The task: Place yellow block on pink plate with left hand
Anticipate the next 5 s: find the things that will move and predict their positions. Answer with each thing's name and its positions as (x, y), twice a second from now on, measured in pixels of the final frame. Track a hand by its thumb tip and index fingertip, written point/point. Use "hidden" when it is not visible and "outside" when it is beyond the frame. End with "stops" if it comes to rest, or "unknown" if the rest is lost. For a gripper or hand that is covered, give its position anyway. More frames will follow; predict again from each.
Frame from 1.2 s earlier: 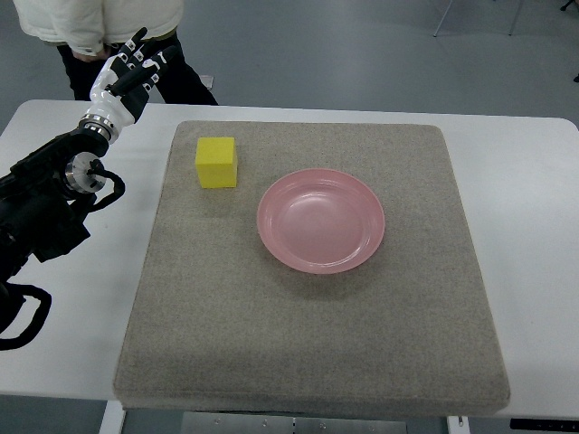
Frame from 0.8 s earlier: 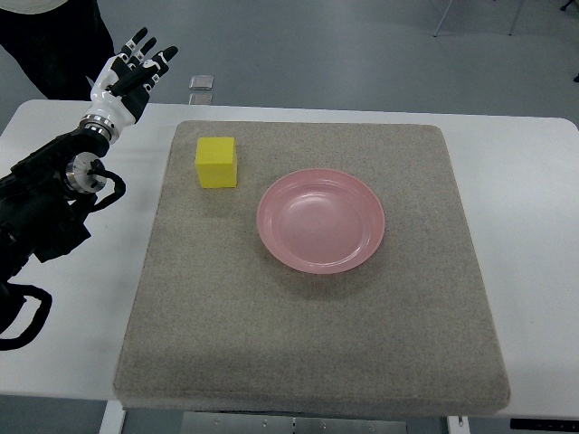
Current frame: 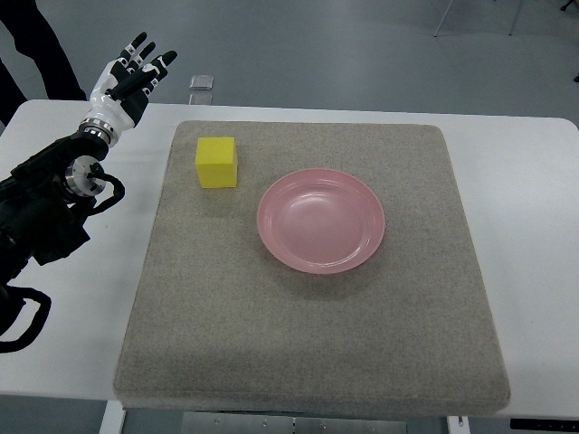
yellow block: (216, 163) (216, 163) (216, 163) (216, 163) (216, 163) (216, 163) (216, 163) (216, 163) (216, 163) (225, 161) (253, 153)
black and white robot hand: (175, 53)/(145, 33) (178, 57)/(148, 36) (199, 83)/(183, 45) (224, 115)/(224, 57) (218, 138)/(234, 83) (211, 160)/(243, 108) (209, 176)/(246, 125) (210, 183)/(247, 135) (211, 181)/(242, 144) (223, 174)/(246, 150) (250, 167)/(274, 143)

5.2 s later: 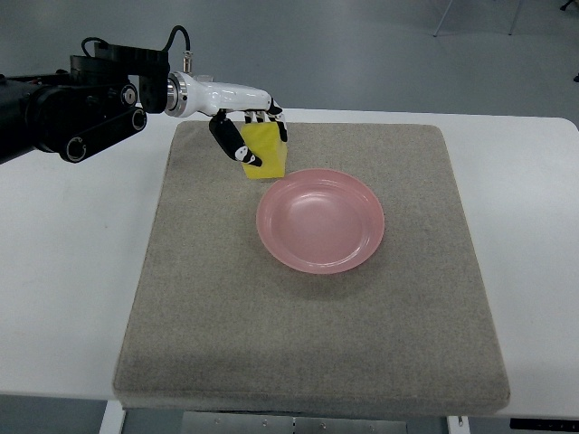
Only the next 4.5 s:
yellow block: (264, 150) (313, 185) (317, 204) stops
black and white robot hand: (261, 165)/(285, 140) (307, 200)/(336, 178) (310, 218)/(339, 197) (302, 216)/(333, 192) (279, 185)/(321, 138) (235, 136)/(275, 71) (214, 86)/(205, 27) (199, 50)/(157, 4) (189, 23)/(148, 4) (183, 9)/(145, 0)

